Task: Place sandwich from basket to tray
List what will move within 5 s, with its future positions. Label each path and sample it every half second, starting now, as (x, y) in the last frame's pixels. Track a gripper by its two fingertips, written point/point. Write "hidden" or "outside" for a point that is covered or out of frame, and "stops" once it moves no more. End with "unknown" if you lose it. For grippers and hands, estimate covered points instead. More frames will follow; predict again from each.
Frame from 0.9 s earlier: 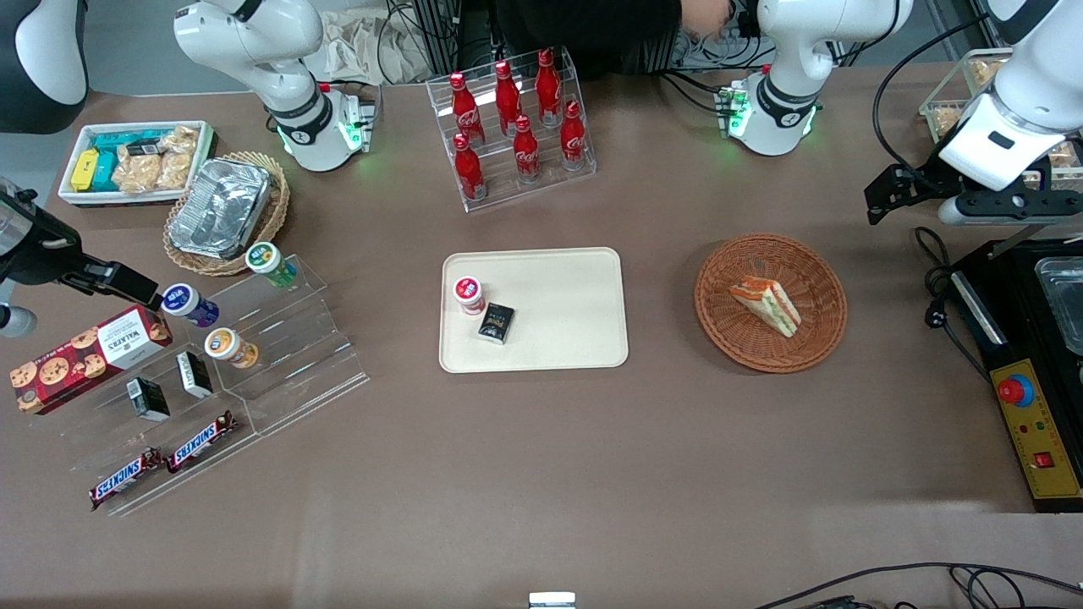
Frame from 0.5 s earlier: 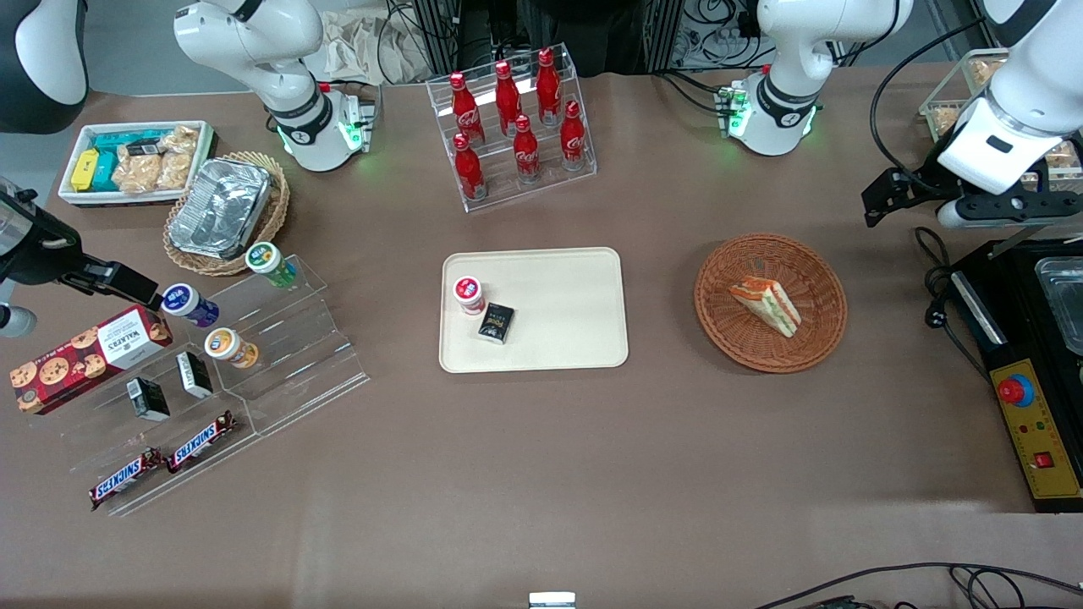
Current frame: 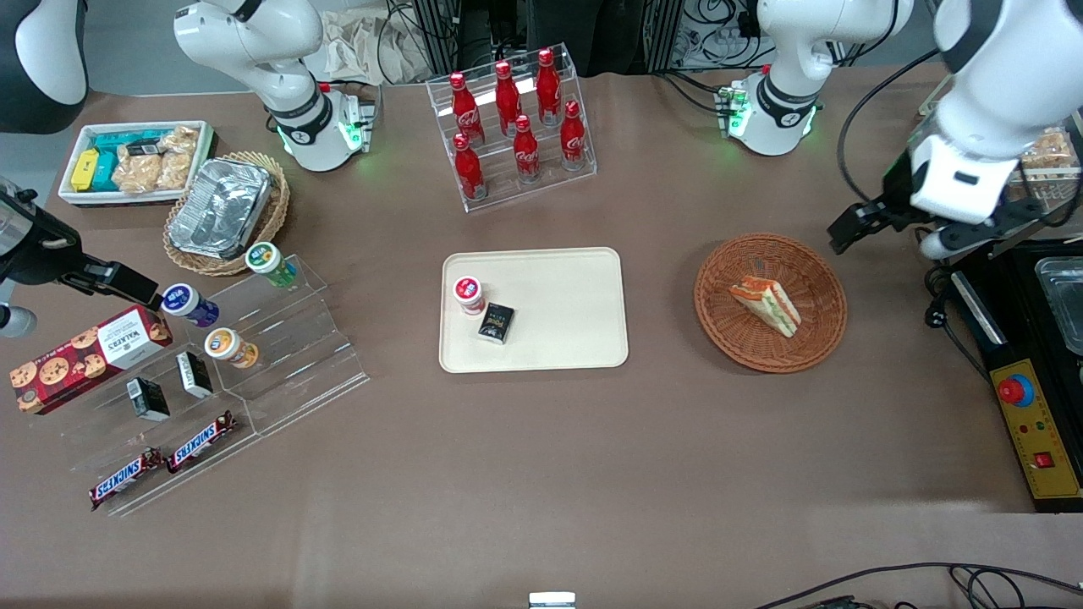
wrapped triangular sandwich: (767, 304) (767, 304) (767, 304) (767, 304) (767, 304) (767, 304) (771, 304) (788, 298) (725, 298) (662, 298) (616, 303)
gripper: (836, 251)/(890, 230) (809, 288)/(847, 249) (781, 321)/(811, 280) (765, 317)/(792, 280) (758, 316)/(784, 282) (755, 311)/(776, 284) (762, 307)/(771, 296) (794, 286)/(803, 279) (759, 268)/(771, 265) (655, 262)/(667, 262) (600, 277)/(611, 278)

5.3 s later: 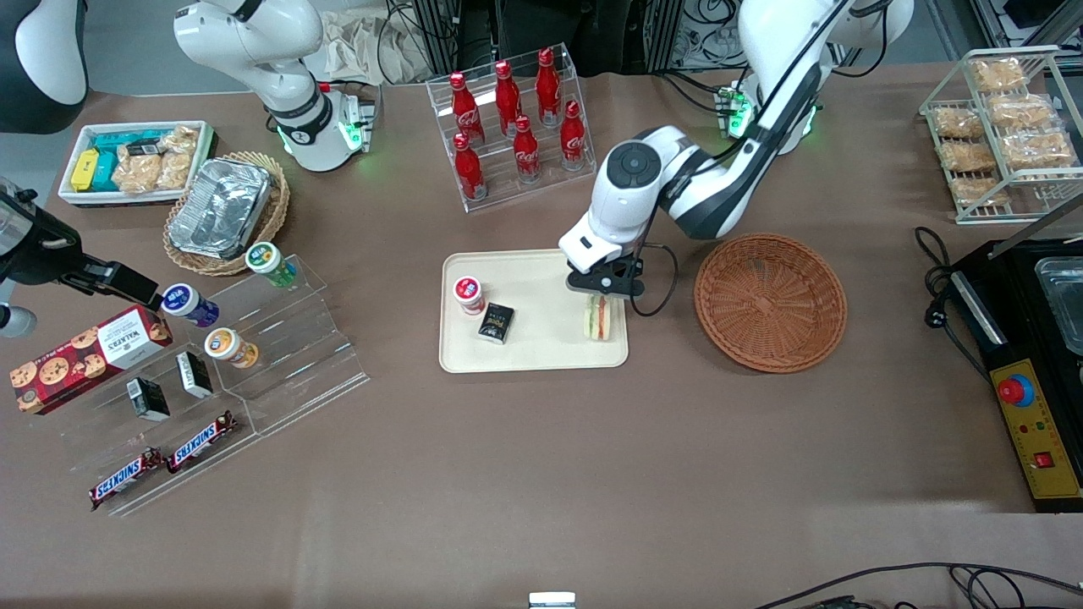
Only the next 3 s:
gripper: (593, 285)/(602, 287) (588, 291)/(597, 292) (581, 296)/(613, 297) (608, 301)/(659, 296) (713, 297)/(774, 290) (803, 280)/(870, 274) (841, 255)/(907, 255)

